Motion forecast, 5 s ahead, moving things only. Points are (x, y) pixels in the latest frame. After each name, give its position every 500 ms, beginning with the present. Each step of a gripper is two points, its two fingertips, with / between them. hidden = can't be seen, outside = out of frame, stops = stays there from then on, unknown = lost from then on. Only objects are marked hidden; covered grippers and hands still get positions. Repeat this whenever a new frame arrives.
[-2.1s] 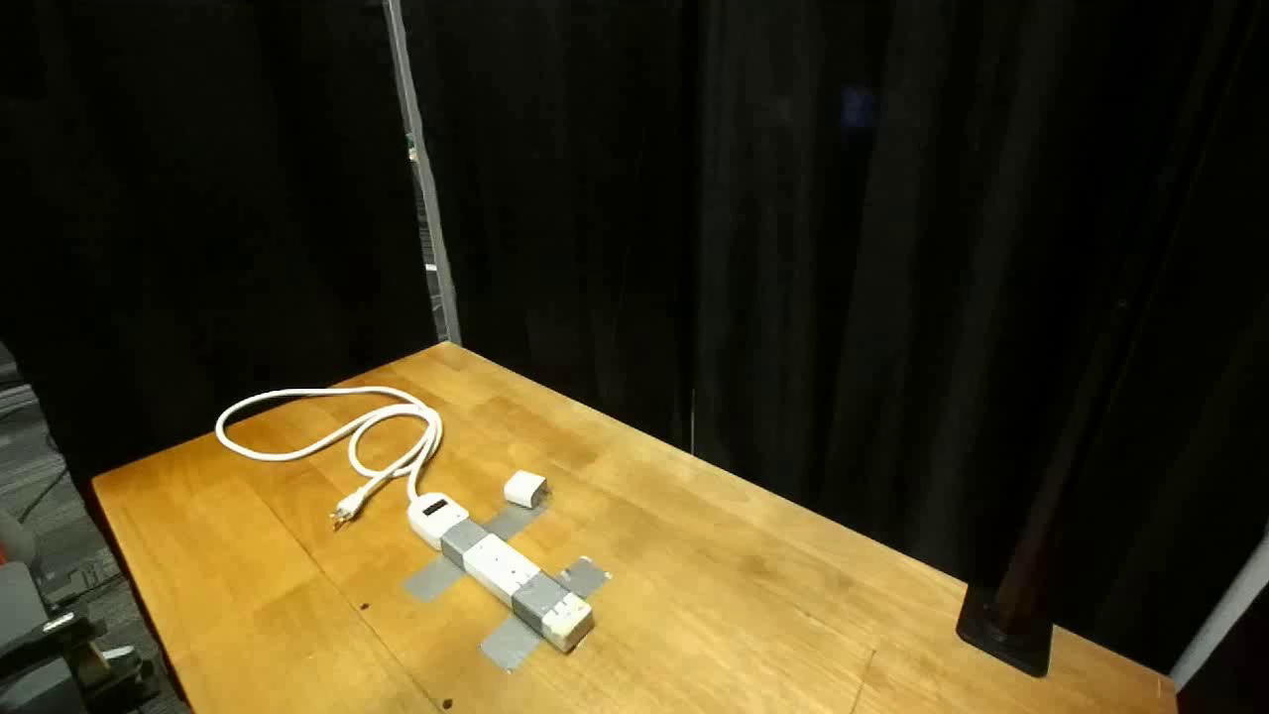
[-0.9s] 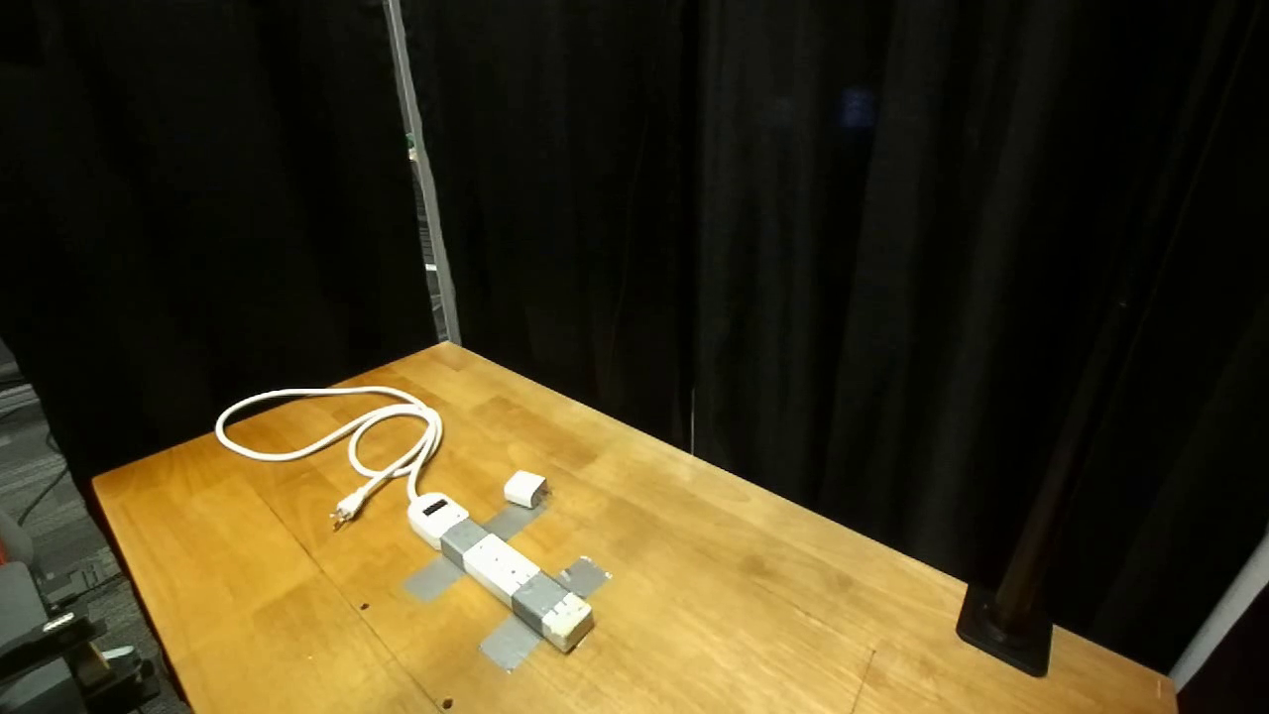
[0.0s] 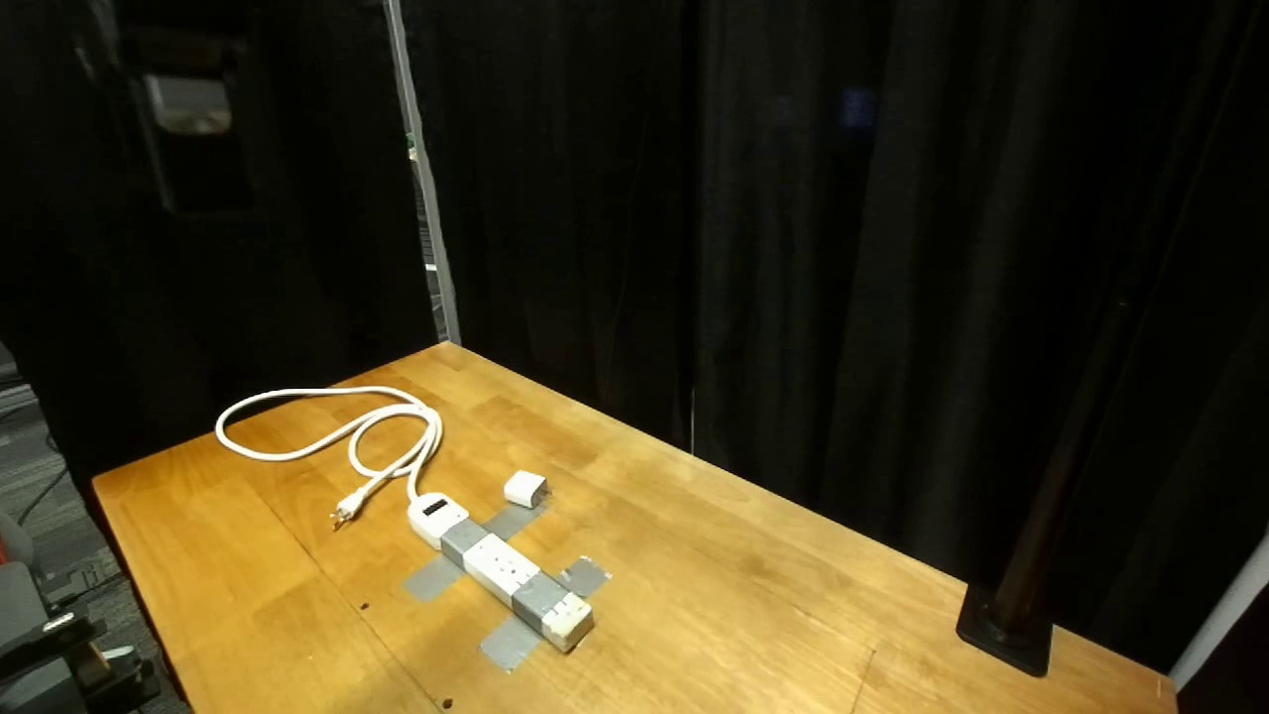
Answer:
gripper: (215, 205)/(173, 190) (384, 311)/(359, 285) (421, 353)/(402, 338) (411, 355)/(406, 341) (399, 353)/(409, 340) (337, 280)/(390, 284) (348, 383)/(421, 365) (441, 432)/(488, 397) (468, 434)/(509, 395) (471, 446)/(516, 409) (501, 431)/(541, 399)

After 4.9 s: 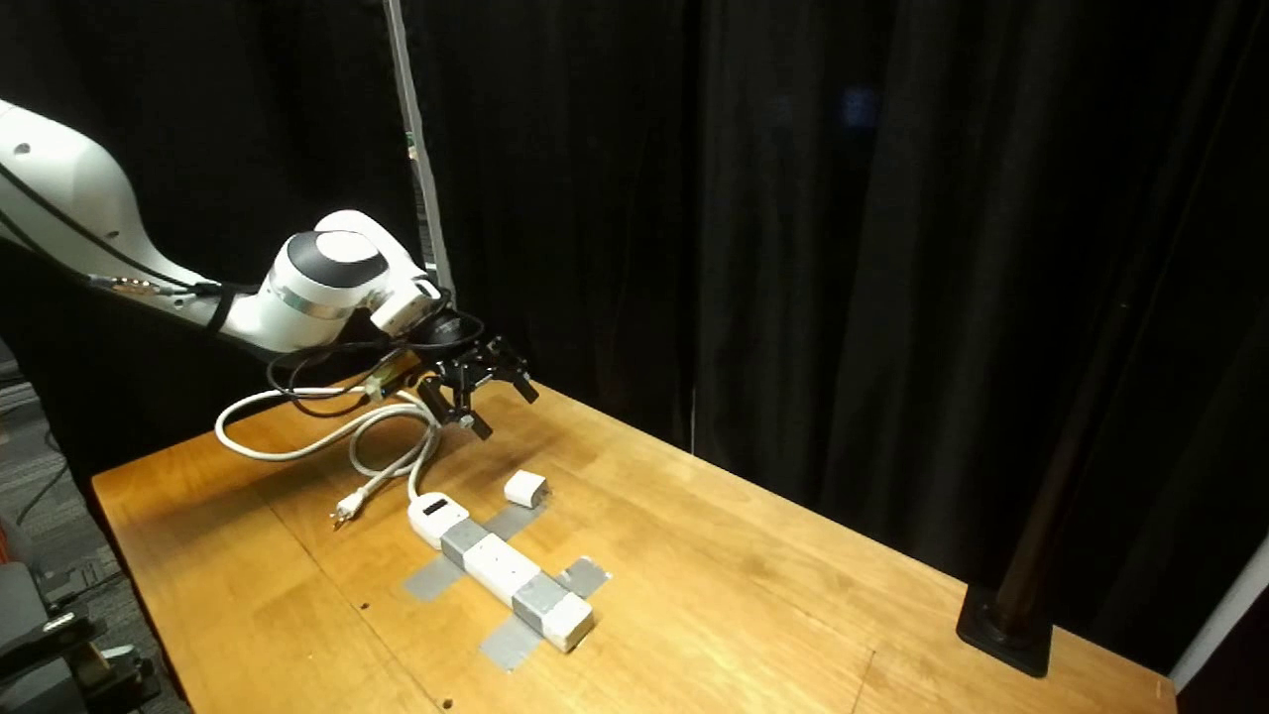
gripper: (491, 433)/(533, 400) (532, 428)/(566, 400) (558, 437)/(584, 411) (587, 450)/(605, 424) (568, 461)/(586, 435) (554, 479)/(576, 453) (531, 517)/(561, 489) (518, 514)/(552, 481) (514, 509)/(547, 474) (520, 504)/(545, 476) (528, 498)/(544, 479)

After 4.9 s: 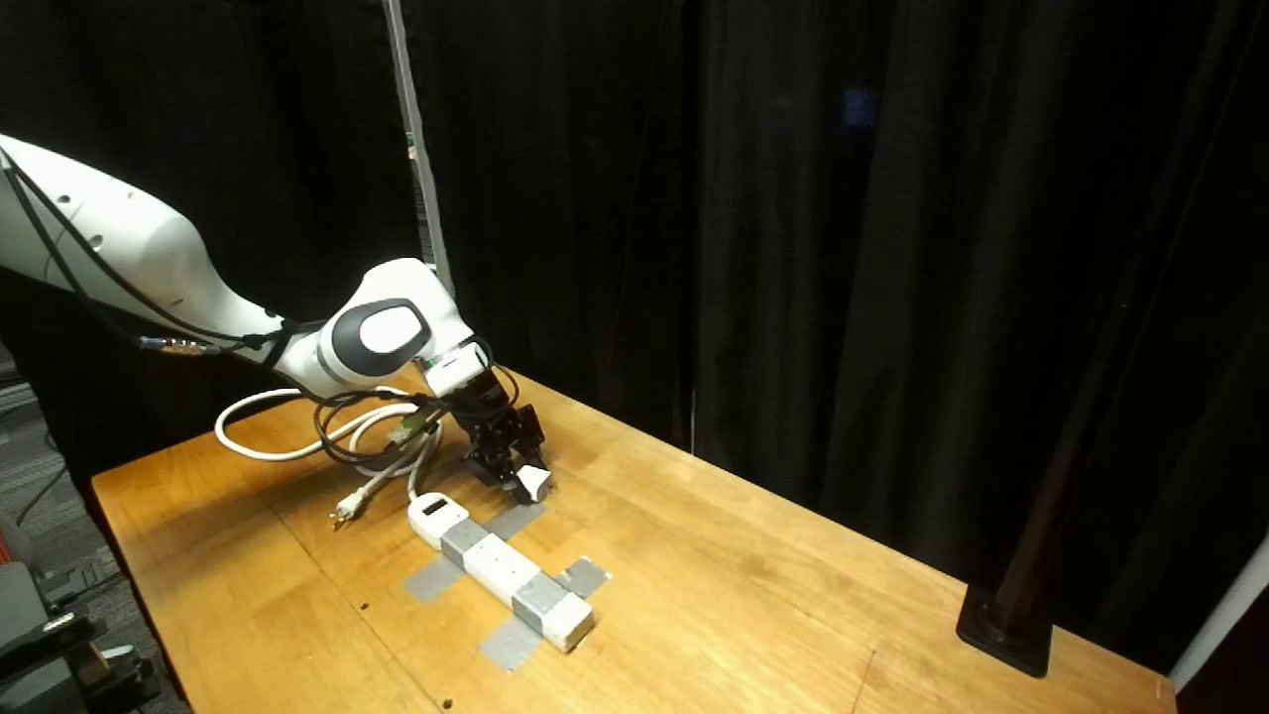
white charger adapter: (529, 482) (576, 468) (615, 458) (594, 456) (563, 452) (494, 489) (448, 476) (440, 479) (437, 484) (466, 506) (481, 522)
gripper: (526, 497)/(542, 478) (565, 488)/(579, 470) (609, 474)/(622, 455) (597, 479)/(610, 458) (545, 464)/(563, 439) (468, 505)/(498, 476) (421, 488)/(450, 461) (422, 495)/(452, 467) (400, 498)/(435, 477) (442, 514)/(475, 494) (447, 519)/(479, 500)

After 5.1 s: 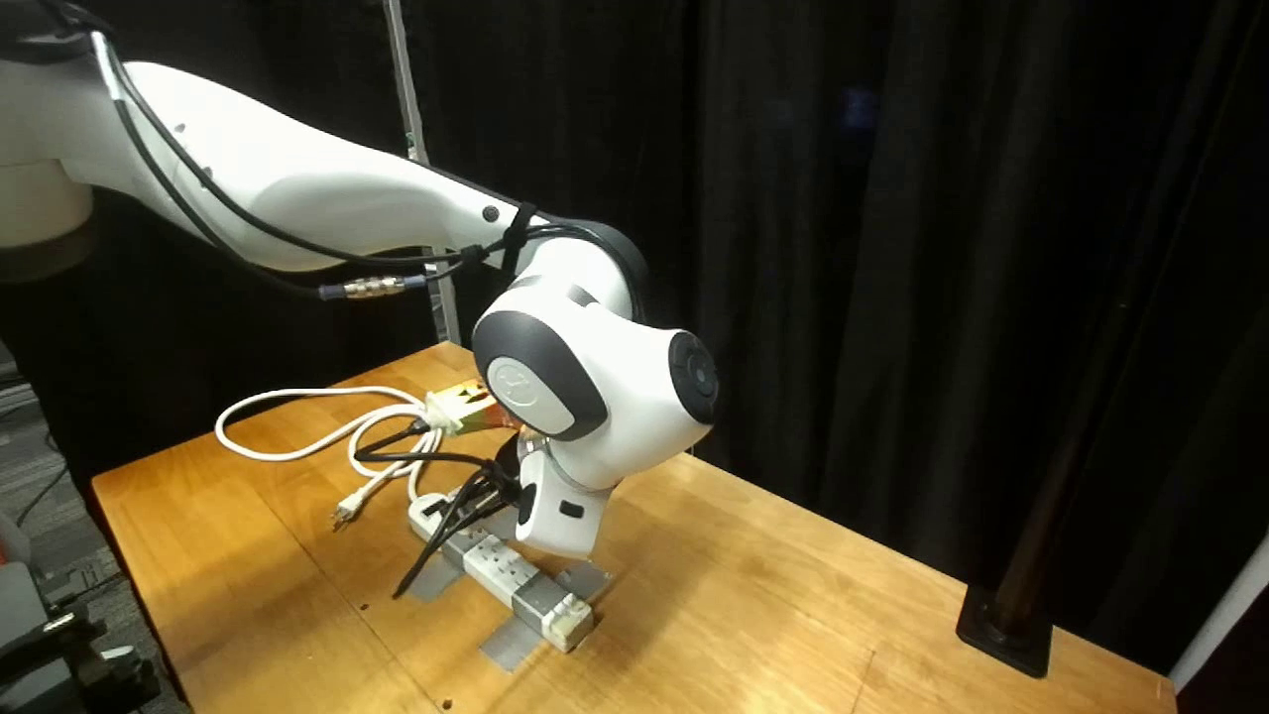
white charger adapter: (482, 524) (478, 535) (478, 535) (490, 536) (504, 537) (503, 540) stops
gripper: (445, 521)/(478, 502) (438, 530)/(471, 511) (437, 530)/(469, 510) (473, 537)/(504, 516) (476, 539)/(507, 519) (462, 539)/(494, 520) (464, 557)/(498, 537) (472, 546)/(505, 526) (470, 549)/(503, 529) (466, 552)/(500, 532) (461, 554)/(495, 535)

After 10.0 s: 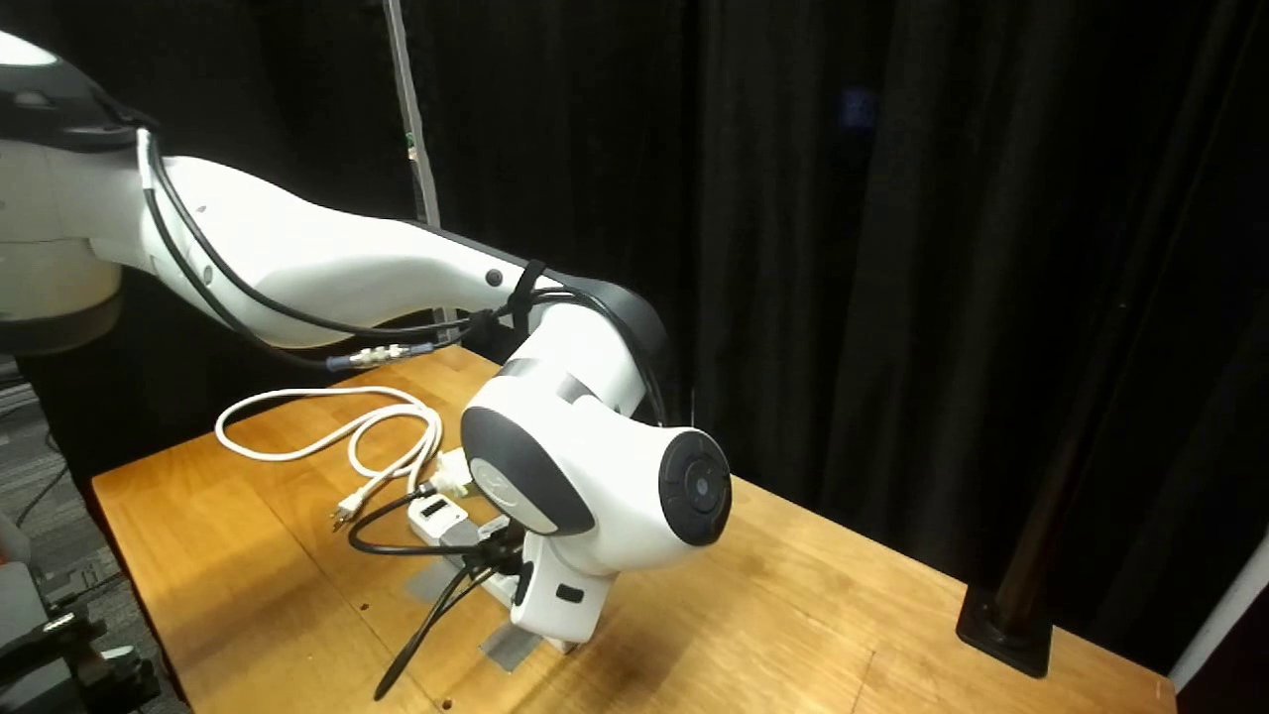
gripper: (474, 556)/(509, 537) (475, 556)/(510, 538) (449, 582)/(513, 553) (485, 572)/(557, 533) (565, 551)/(627, 497) (472, 502)/(534, 456) (450, 380)/(498, 345) (340, 417)/(384, 377) (314, 426)/(361, 385) (337, 422)/(385, 366) (320, 408)/(379, 347)

